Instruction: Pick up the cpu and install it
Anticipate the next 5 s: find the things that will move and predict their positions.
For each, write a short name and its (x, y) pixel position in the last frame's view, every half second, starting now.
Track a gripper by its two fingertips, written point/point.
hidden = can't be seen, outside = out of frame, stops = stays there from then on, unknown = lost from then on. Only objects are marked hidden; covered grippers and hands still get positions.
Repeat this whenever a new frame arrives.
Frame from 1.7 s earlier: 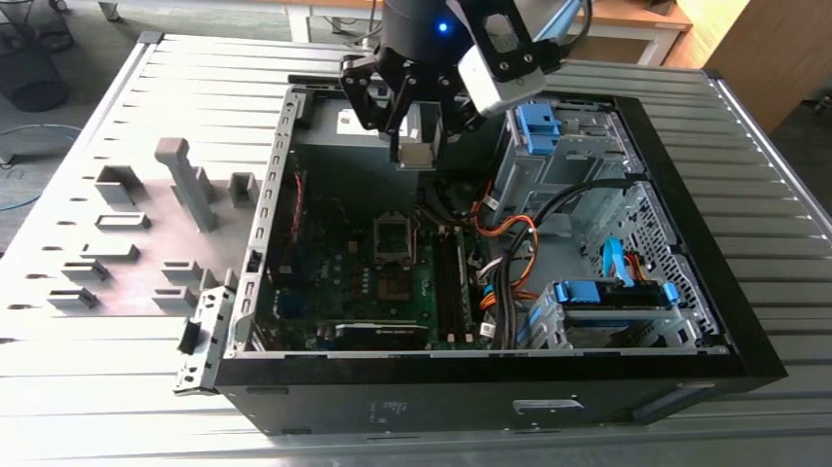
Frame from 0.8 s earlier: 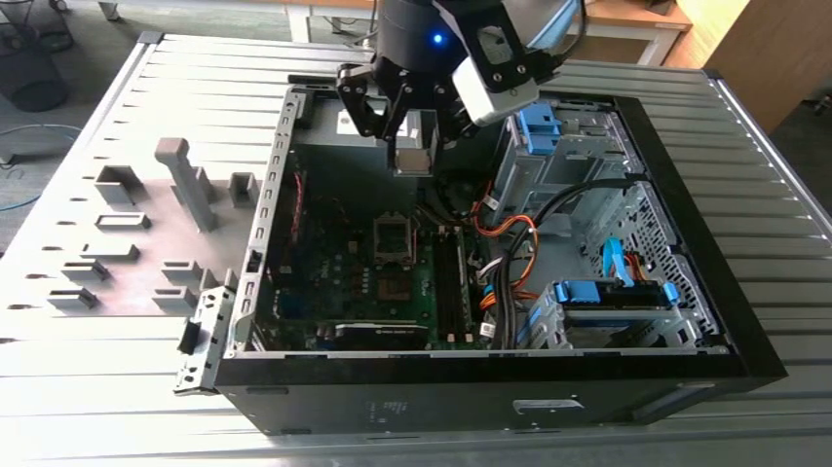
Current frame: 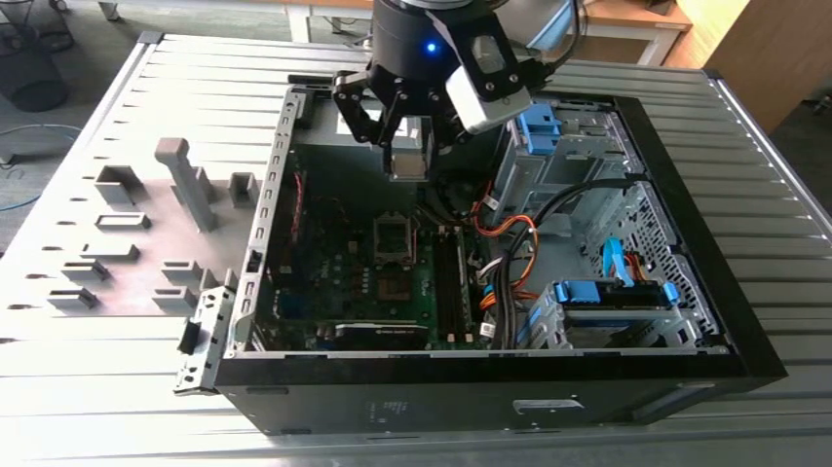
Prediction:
square silver CPU: (408, 166) (408, 166) (408, 166) (407, 169) (407, 173) (406, 177) (405, 181) (404, 186) (403, 191) (402, 194) (402, 198)
gripper: (429, 170)/(392, 170) (429, 170)/(392, 171) (429, 171)/(392, 171) (429, 172)/(392, 172) (428, 176)/(392, 176) (426, 180)/(390, 180) (425, 185)/(390, 185) (425, 190)/(389, 190) (424, 193)/(388, 193) (423, 196)/(388, 197) (423, 201)/(388, 201)

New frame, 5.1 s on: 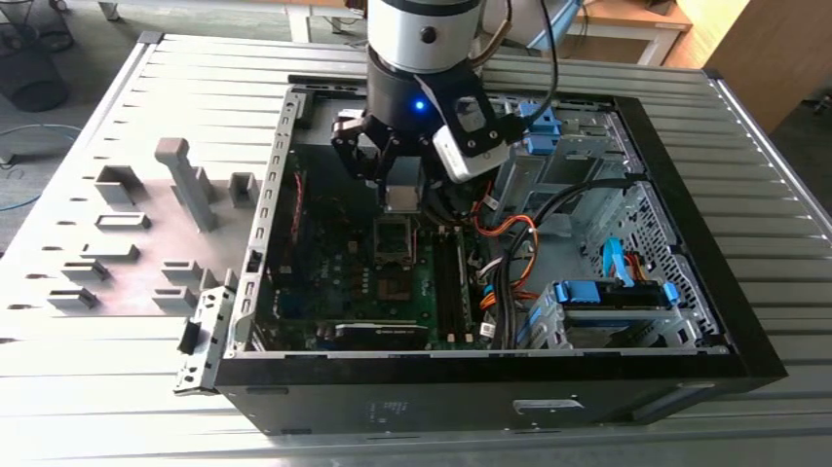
square silver CPU: (402, 198) (401, 203) (400, 206) (400, 208) (400, 208) (400, 210) (400, 214) (399, 219) (398, 227) (397, 234) (397, 240)
gripper: (423, 202)/(388, 202) (422, 206)/(387, 207) (422, 210)/(387, 210) (422, 210)/(387, 211) (422, 210)/(387, 211) (421, 212)/(387, 213) (421, 217)/(386, 218) (421, 223)/(386, 224) (420, 229)/(386, 230) (420, 236)/(386, 237) (419, 242)/(386, 243)

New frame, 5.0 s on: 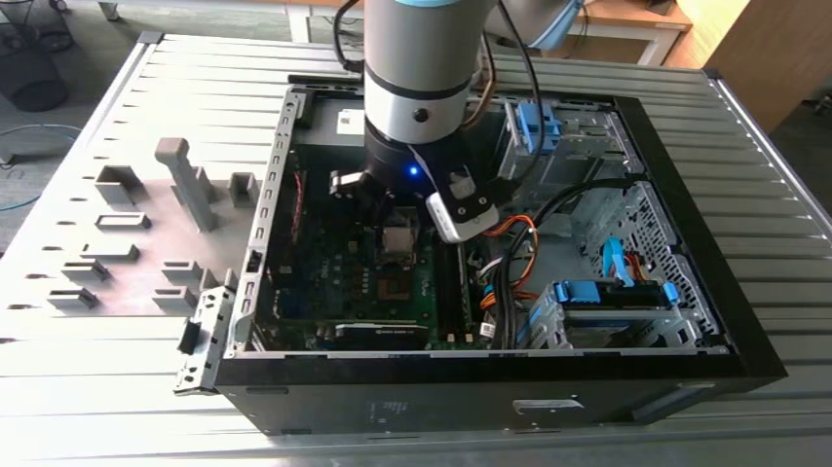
square silver CPU: (397, 240) (397, 246) (396, 252) (395, 258) (395, 262) (395, 264) (395, 265) (395, 266) stops
gripper: (419, 242)/(386, 243) (419, 248)/(385, 249) (419, 255)/(385, 256) (418, 260)/(385, 262) (417, 264)/(385, 265) (417, 266)/(385, 267) (417, 268)/(385, 269) (417, 268)/(385, 269) (417, 269)/(385, 270) (416, 272)/(384, 273) (414, 275)/(383, 276)

